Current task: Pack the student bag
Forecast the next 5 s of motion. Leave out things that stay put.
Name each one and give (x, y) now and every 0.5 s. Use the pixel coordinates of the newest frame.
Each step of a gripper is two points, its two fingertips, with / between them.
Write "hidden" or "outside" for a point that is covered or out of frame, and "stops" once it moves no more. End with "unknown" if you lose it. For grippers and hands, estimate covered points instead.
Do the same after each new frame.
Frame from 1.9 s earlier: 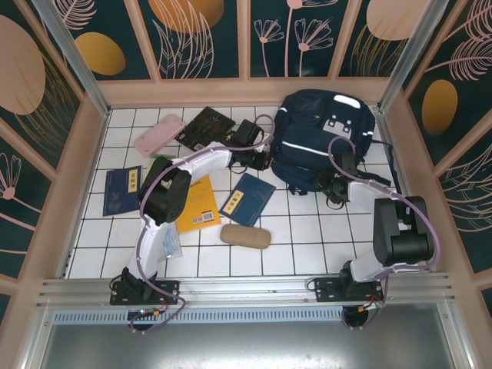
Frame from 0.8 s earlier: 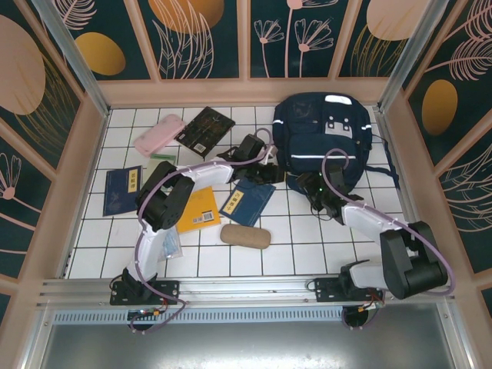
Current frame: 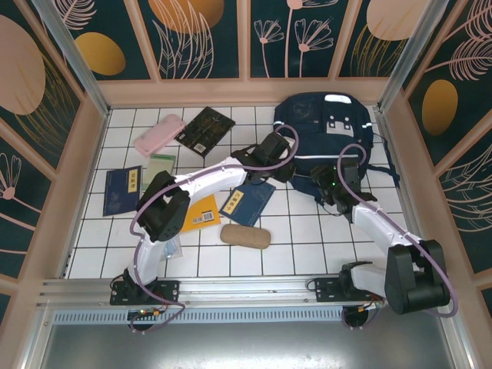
navy backpack: (323, 144) (323, 144) (323, 144) (323, 144) (323, 144) (323, 144) (323, 144) (321, 144) (321, 144) (320, 142) (304, 138)
robot's left gripper: (282, 166)/(289, 169) (290, 180)/(297, 183) (286, 177)/(293, 180) (283, 176)/(290, 179) (282, 171)/(290, 176) (283, 175)/(288, 179) (286, 178)/(286, 178) (289, 184)/(290, 184) (284, 180)/(284, 180) (271, 154)/(271, 154) (262, 160)/(262, 160)
robot's right gripper: (316, 173)/(324, 186) (327, 176)/(335, 190) (327, 178)/(334, 192) (326, 181)/(334, 195) (326, 182)/(334, 196) (326, 183)/(333, 196) (323, 183)/(331, 197) (310, 181)/(316, 197) (316, 190)/(317, 191) (326, 189)/(326, 190) (340, 179)/(341, 179)

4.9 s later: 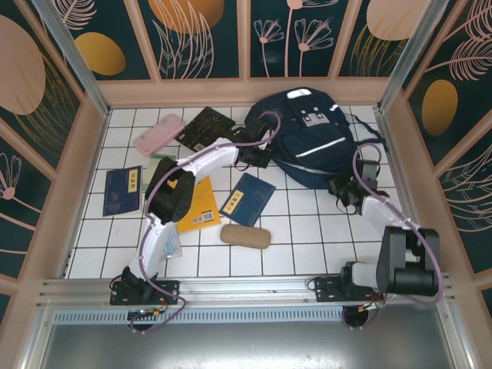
navy backpack: (306, 138) (298, 139) (290, 141) (283, 141) (284, 141) stops
blue notebook with yellow label: (248, 201) (240, 202) (233, 203) (229, 204) stops
robot's left gripper: (263, 160)/(263, 160) (265, 157)/(266, 157) (224, 147)/(225, 147) (223, 133)/(244, 133) (225, 131)/(244, 131) (243, 137)/(260, 140) (242, 140)/(251, 140) (243, 135)/(250, 134) (245, 131)/(257, 130) (236, 155)/(250, 152) (239, 158)/(254, 155)
robot's right gripper: (334, 183)/(334, 184) (351, 179)/(351, 179) (365, 187)/(366, 187) (318, 165)/(324, 170) (294, 169)/(300, 173) (311, 164)/(319, 170) (319, 165)/(327, 169) (291, 184)/(298, 187) (276, 170)/(286, 173) (288, 149)/(297, 152) (270, 160)/(280, 162)

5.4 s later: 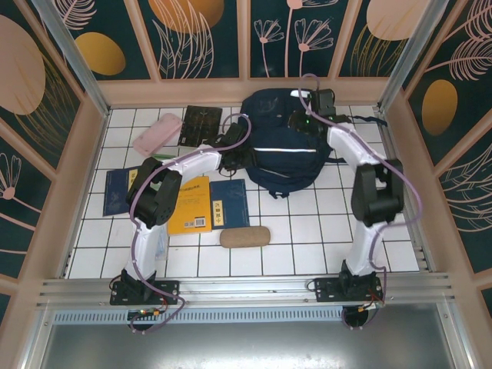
navy backpack: (286, 140) (292, 144) (299, 148) (303, 150) (303, 150) (304, 150) (306, 148) (311, 145) (314, 143) stops
blue notebook with yellow label: (229, 204) (229, 204) (229, 204) (229, 204) (229, 204) (234, 202) (244, 199) (251, 197) (256, 196) stops
robot's left gripper: (238, 164)/(252, 160) (237, 165)/(249, 162) (238, 147)/(251, 146) (234, 144)/(251, 143) (193, 144)/(213, 138) (163, 192)/(182, 184) (173, 206)/(188, 196) (167, 207)/(182, 198) (170, 213)/(180, 207) (175, 213)/(183, 207) (175, 213)/(183, 206)
robot's right gripper: (293, 122)/(301, 125) (310, 136)/(316, 139) (315, 168)/(321, 173) (307, 163)/(317, 168) (267, 152)/(278, 153) (221, 191)/(230, 190) (245, 183)/(254, 183) (218, 193)/(228, 192) (208, 200)/(219, 200) (206, 196)/(215, 199) (206, 196)/(214, 199)

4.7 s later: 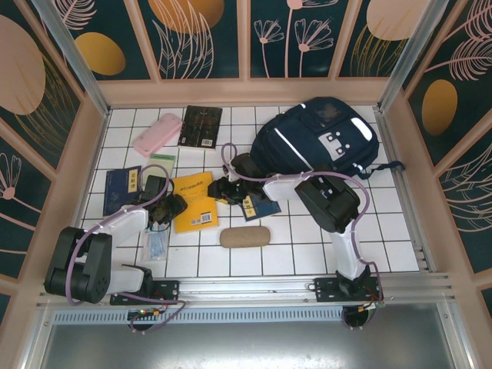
yellow book: (194, 202) (194, 201) (201, 197) (222, 165) (241, 134) (237, 131) (234, 130) (232, 132) (230, 135) (229, 138) (218, 141)
robot's left gripper: (175, 213)/(183, 206) (175, 213)/(183, 206) (184, 211)/(192, 204) (187, 178)/(201, 165) (211, 152)/(217, 138) (217, 142)/(219, 130) (218, 136)/(218, 134) (217, 139)/(217, 137) (214, 138)/(214, 136) (213, 140)/(213, 139) (201, 144)/(202, 143)
robot's right gripper: (206, 195)/(214, 199) (206, 196)/(213, 198) (203, 201)/(205, 202) (219, 176)/(221, 177) (243, 140)/(245, 141) (240, 136)/(241, 138) (237, 137)/(238, 138) (251, 136)/(258, 138) (284, 154)/(296, 153) (288, 157)/(292, 156) (277, 147)/(277, 147)

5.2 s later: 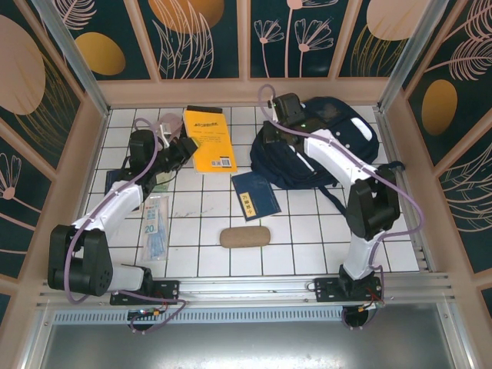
navy backpack: (314, 143) (314, 143) (314, 143) (313, 145) (311, 147) (315, 144) (312, 142) (303, 141) (295, 140) (294, 140) (298, 140)
yellow book: (211, 141) (211, 143) (211, 145) (211, 146) (212, 148) (212, 148) (223, 151) (254, 145) (275, 139) hidden hidden
robot's left gripper: (197, 146)/(198, 144) (197, 149)/(198, 148) (197, 149)/(198, 148) (198, 151)/(199, 149) (198, 151)/(200, 150) (199, 152)/(200, 151) (206, 154)/(207, 152) (238, 145)/(239, 143) (279, 141)/(280, 139) (302, 139)/(304, 136) (284, 143)/(296, 133)
robot's right gripper: (270, 129)/(271, 129) (274, 142)/(284, 140) (281, 152)/(294, 149) (279, 156)/(292, 152) (273, 163)/(287, 158) (286, 159)/(287, 159) (288, 136)/(288, 136) (286, 120)/(287, 120) (285, 114)/(286, 114) (289, 112)/(289, 113) (298, 114)/(298, 114)

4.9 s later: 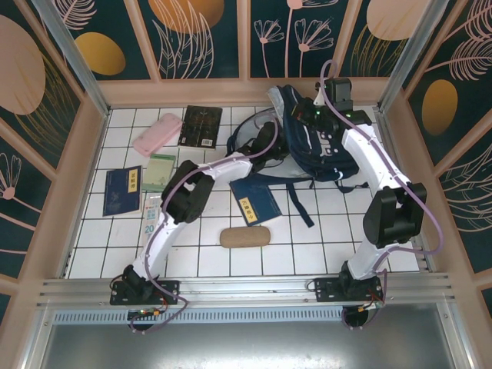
navy backpack: (296, 139) (305, 143) (312, 145) stops
blue notebook with yellow label: (255, 200) (255, 200) (255, 200) (255, 200) (253, 199) (248, 196) (244, 182) (242, 162) (241, 142) (238, 136) (234, 138)
robot's left gripper: (290, 145)/(302, 135) (254, 140)/(267, 131) (229, 172)/(240, 165) (227, 199)/(236, 192) (232, 203)/(236, 201) (229, 197)/(231, 195) (232, 197)/(234, 195) (214, 181)/(224, 173) (228, 153)/(232, 143) (229, 150)/(232, 139) (230, 145)/(232, 137)
robot's right gripper: (295, 113)/(296, 113) (300, 122)/(301, 122) (285, 137)/(296, 140) (266, 190)/(277, 191) (261, 194)/(270, 196) (258, 193)/(264, 196) (250, 189)/(253, 191) (245, 176)/(247, 177) (247, 142)/(248, 143) stops

